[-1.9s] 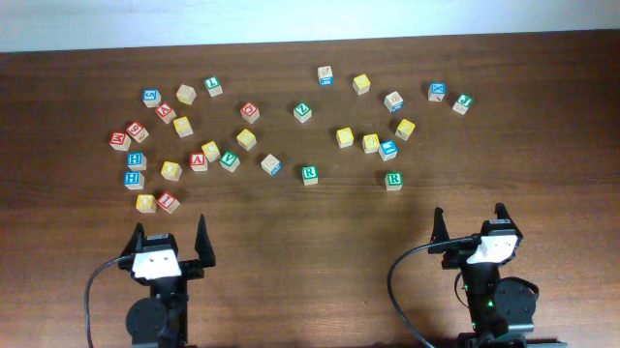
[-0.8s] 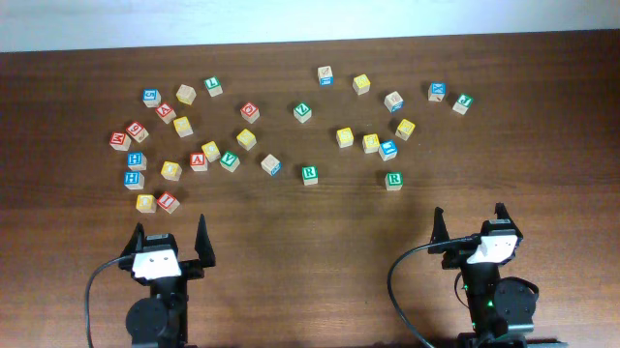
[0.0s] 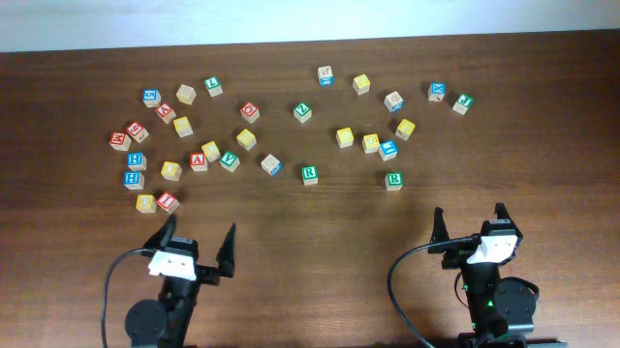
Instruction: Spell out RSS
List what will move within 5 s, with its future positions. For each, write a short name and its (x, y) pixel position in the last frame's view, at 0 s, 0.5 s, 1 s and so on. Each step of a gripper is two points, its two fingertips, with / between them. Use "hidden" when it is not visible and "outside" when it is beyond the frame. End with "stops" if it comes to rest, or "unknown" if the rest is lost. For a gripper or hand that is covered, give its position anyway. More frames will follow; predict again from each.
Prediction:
robot's left gripper: (175, 216)/(227, 225) (200, 209)/(250, 237) (184, 208)/(243, 241) (222, 159)/(261, 189) (246, 161)/(292, 174) (250, 172)/(301, 172) (271, 176)/(319, 171) (285, 171)/(328, 164) (289, 173)/(331, 166) (287, 178)/(329, 173) (287, 178)/(328, 173)

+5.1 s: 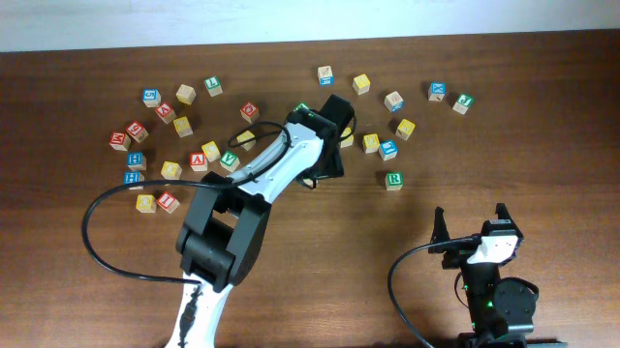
green R block: (310, 175) (310, 175) (310, 177) hidden hidden hidden hidden (269, 227) (270, 229) (272, 232) (273, 234)
robot's left gripper: (289, 177)/(328, 171) (299, 174)/(321, 171) (304, 176)/(316, 174) (303, 182)/(314, 181) (289, 152)/(301, 150) (243, 150)/(258, 147) (269, 202)/(280, 201) (262, 228)/(272, 226) (266, 227)/(281, 226) (261, 230)/(283, 229) (266, 232)/(278, 231)

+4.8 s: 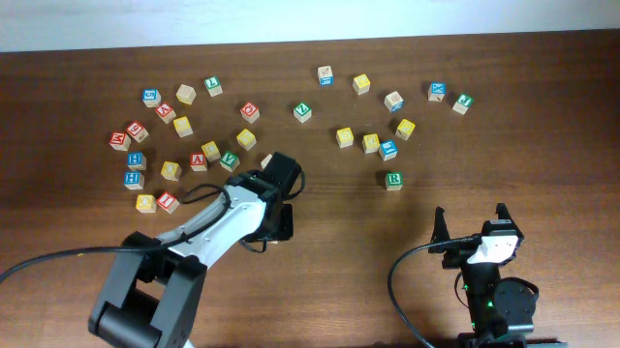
green R block: (272, 233) (275, 235) (278, 228) (280, 226) hidden hidden hidden (282, 224) stops
robot's left gripper: (261, 234)/(280, 233) (270, 233)/(280, 233) (263, 227)/(290, 220) (271, 225)/(285, 224) (273, 224)/(282, 223) (271, 222)/(281, 221) (273, 224)/(290, 221) (270, 196)/(305, 191) (186, 179)/(230, 155) (174, 183)/(218, 157) (174, 183)/(217, 158)

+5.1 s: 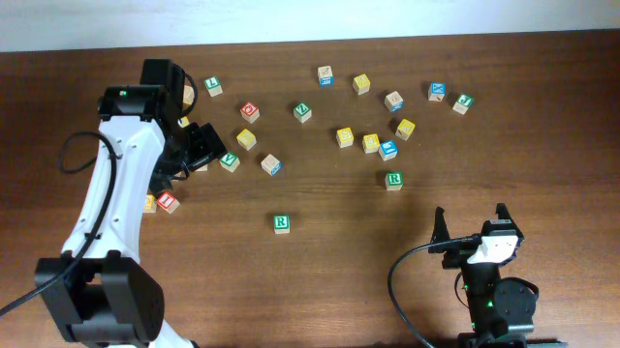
robot's right gripper: (439, 209)/(491, 207) (439, 209)/(491, 207) (439, 209)/(491, 207) (439, 209)/(491, 207) (439, 209)/(491, 207) (439, 209)/(491, 207) (439, 209)/(491, 207) (392, 239)/(424, 214) (389, 246)/(411, 223) (417, 238)/(455, 193) (347, 124)/(385, 99)

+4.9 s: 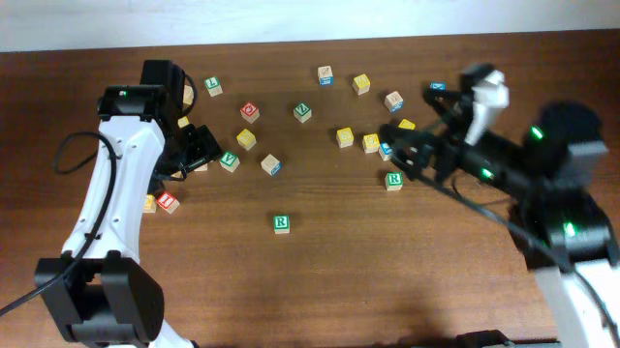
yellow S block: (345, 137) (345, 137) hidden hidden hidden hidden hidden (314, 219) hidden hidden hidden
robot's right gripper: (377, 131)/(414, 102) (323, 115)/(367, 96) (324, 133)/(356, 123) (327, 141)/(352, 133) (333, 143)/(349, 138) (337, 141)/(345, 139) (339, 153)/(348, 151) (308, 220)/(316, 219) (300, 219)/(309, 218) (294, 227)/(303, 225) (301, 226)/(310, 225)

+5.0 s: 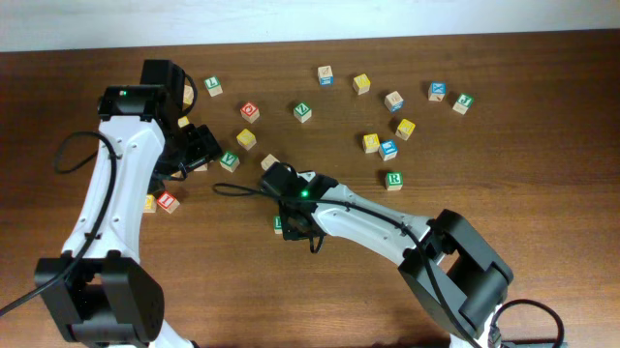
robot's left gripper: (166, 184)/(211, 160) (166, 184)/(211, 160) (166, 184)/(211, 160) (166, 184)/(211, 160) (166, 184)/(211, 160) (166, 184)/(211, 160) (207, 170)/(245, 140) (234, 135)/(267, 117) (238, 147)/(260, 135) (238, 146)/(252, 138) (239, 142)/(251, 135)
robot's right gripper: (301, 226)/(310, 225) (294, 231)/(307, 228) (294, 230)/(308, 227) (299, 222)/(318, 218) (400, 155)/(448, 169) (506, 161)/(547, 195) stops

